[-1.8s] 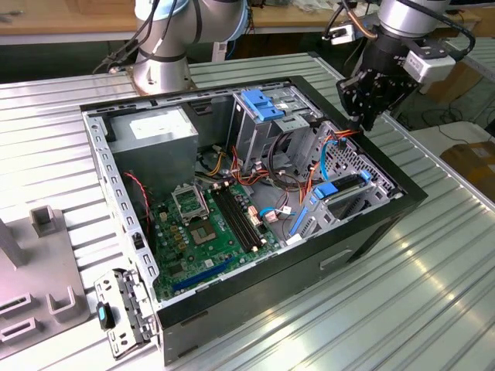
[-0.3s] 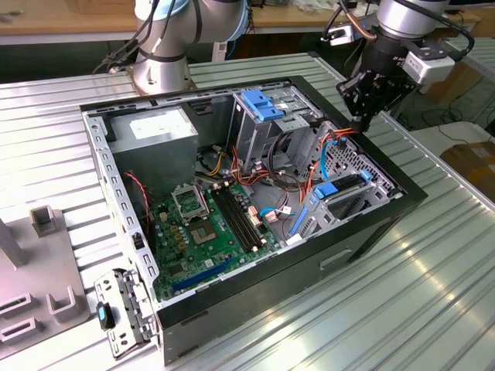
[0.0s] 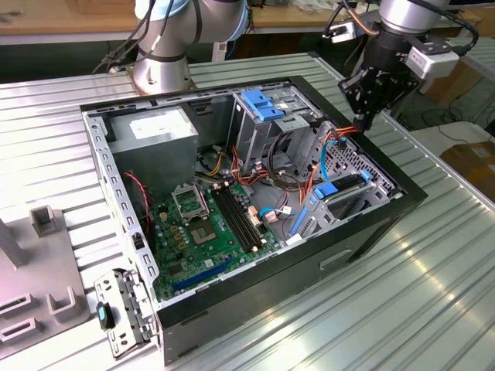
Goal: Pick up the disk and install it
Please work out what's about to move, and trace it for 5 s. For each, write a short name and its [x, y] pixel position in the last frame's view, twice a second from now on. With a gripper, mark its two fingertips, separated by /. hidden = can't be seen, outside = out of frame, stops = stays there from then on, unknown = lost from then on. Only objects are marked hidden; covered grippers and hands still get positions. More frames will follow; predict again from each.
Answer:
black SATA power connector with coloured wires: [360, 129] [363, 131] [364, 133] [364, 135] [364, 136] [364, 137] [363, 138] [363, 138] stops
gripper: [359, 125]/[362, 124] [362, 127]/[366, 127] [362, 129]/[365, 129] [362, 131]/[366, 131] [362, 132]/[366, 132] [362, 134]/[366, 134] [362, 135]/[366, 136] stops

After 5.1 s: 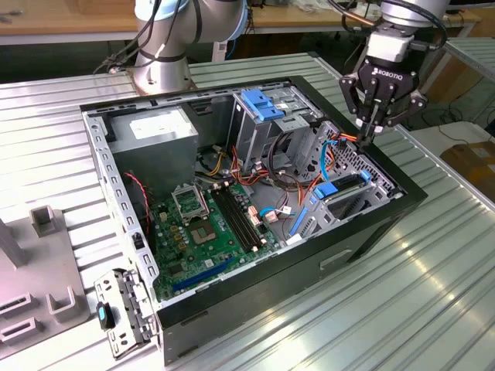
black SATA power connector with coloured wires: [362, 142] [361, 143] [360, 143] [360, 143] [360, 144] [361, 148] [361, 151] [359, 154] [358, 156] [357, 162] [355, 164]
gripper: [364, 138]/[368, 139] [363, 138]/[367, 140] [360, 137]/[363, 138] [362, 139]/[365, 141] [361, 140]/[364, 142] [363, 142]/[367, 145] [364, 146]/[368, 148] [362, 147]/[365, 149] [361, 151]/[364, 153] [361, 158]/[365, 160] [358, 159]/[362, 162]

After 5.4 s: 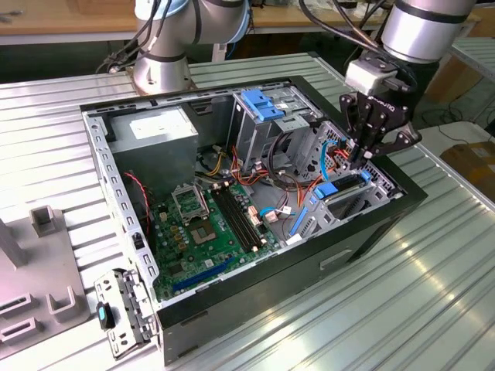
black SATA power connector with coloured wires: [355, 164] [356, 165] [356, 167] [355, 170] [354, 172] stops
gripper: [358, 158]/[361, 161] [362, 159]/[365, 161] [359, 162]/[362, 165] [358, 164]/[361, 167] [356, 166]/[359, 169] stops

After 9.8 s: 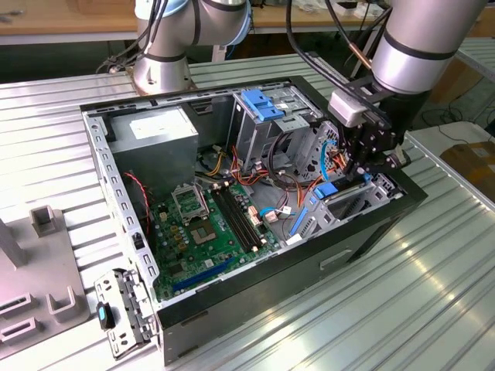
gripper: [352, 170]/[355, 173] [351, 172]/[354, 175] [350, 168]/[356, 174] [352, 166]/[357, 171] [355, 169]/[355, 169] [354, 169]/[354, 169] [353, 169]/[354, 169] [353, 169]/[354, 169] [358, 163]/[358, 163] [365, 153]/[365, 154] [361, 147]/[361, 148]

